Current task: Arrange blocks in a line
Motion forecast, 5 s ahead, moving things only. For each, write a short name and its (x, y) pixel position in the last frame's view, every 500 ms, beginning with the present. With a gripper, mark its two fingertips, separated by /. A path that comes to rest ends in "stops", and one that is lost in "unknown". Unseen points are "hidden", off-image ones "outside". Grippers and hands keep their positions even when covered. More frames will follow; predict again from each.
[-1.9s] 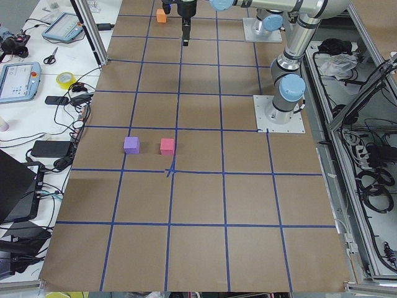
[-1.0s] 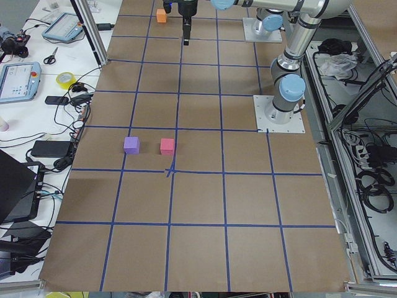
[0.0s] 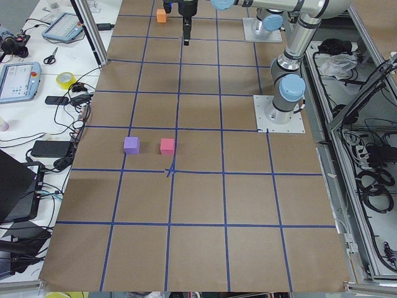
orange block: (161, 16) (161, 16) (161, 16) (161, 16) (161, 16) (161, 16) (161, 16) (161, 16) (161, 16) (161, 18) (163, 38)
robot's right gripper: outside outside outside outside (163, 7)/outside (160, 16)/(160, 8) (159, 20)/(160, 12) (160, 22)/(160, 15) (159, 19)/(160, 14) (159, 25)/(161, 20) (161, 46)/(163, 41)

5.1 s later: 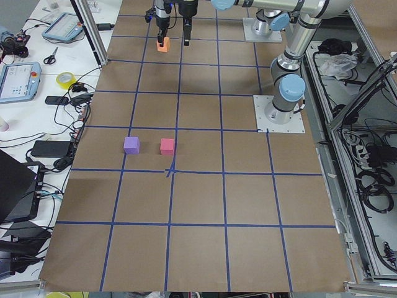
orange block: (163, 45) (163, 56) (162, 65) (162, 73) (163, 80) (164, 84) stops
robot's left gripper: (186, 46)/(186, 34) (186, 46)/(186, 34) (186, 46)/(186, 34) (186, 46)/(186, 34) (186, 46)/(186, 34) (186, 46)/(186, 34) (186, 46)/(186, 34) (186, 46)/(186, 34) (186, 46)/(186, 34) (182, 49)/(182, 37) (163, 59)/(164, 47)
robot's right gripper: (161, 51)/(163, 46) (161, 60)/(164, 55) (158, 72)/(161, 68) (159, 79)/(161, 75) (161, 84)/(164, 80) (160, 86)/(164, 79) (159, 81)/(162, 73) (158, 56)/(159, 48) (166, 27)/(166, 20) (180, 0)/outside outside

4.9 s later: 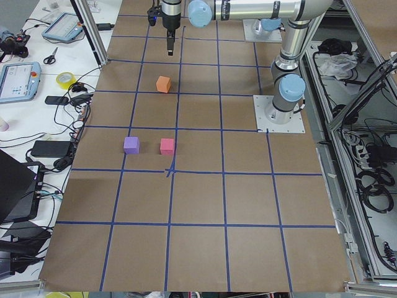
orange block: (164, 84) (164, 84) (164, 84) (164, 84) (164, 84) (164, 84) (163, 84) (163, 84) (156, 86) (148, 90) (146, 110)
robot's left gripper: (169, 56)/(170, 45) (150, 62)/(153, 51) (150, 72)/(153, 61) (157, 83)/(163, 74) (159, 88)/(166, 78) (160, 88)/(166, 79) (160, 89)/(166, 81) (161, 89)/(165, 83) (155, 84)/(158, 79) (147, 92)/(149, 85) (145, 113)/(145, 106)

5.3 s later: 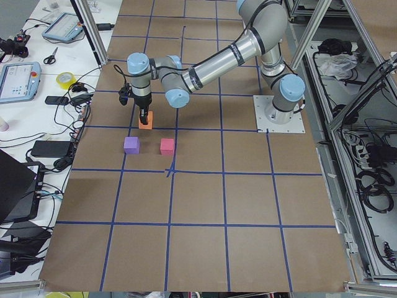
orange block: (146, 120) (145, 131) (145, 136) (144, 138) (144, 139) (146, 141) (148, 143) (149, 145) stops
robot's left gripper: (145, 123)/(146, 116) (146, 137)/(147, 128) (143, 142)/(144, 133) (143, 143)/(145, 134) (143, 144)/(144, 135) (145, 146)/(147, 137) (147, 148)/(148, 139) (148, 150)/(149, 141) (150, 152)/(151, 143) (151, 152)/(152, 143) (149, 153)/(151, 138)

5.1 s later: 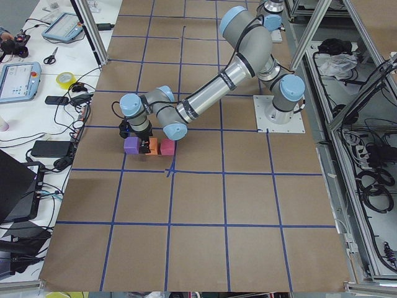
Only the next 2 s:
robot's left gripper: (148, 151)/(150, 135) (154, 123)/(156, 107) (174, 89)/(175, 73) (172, 57)/(171, 44) (171, 42)/(171, 30)

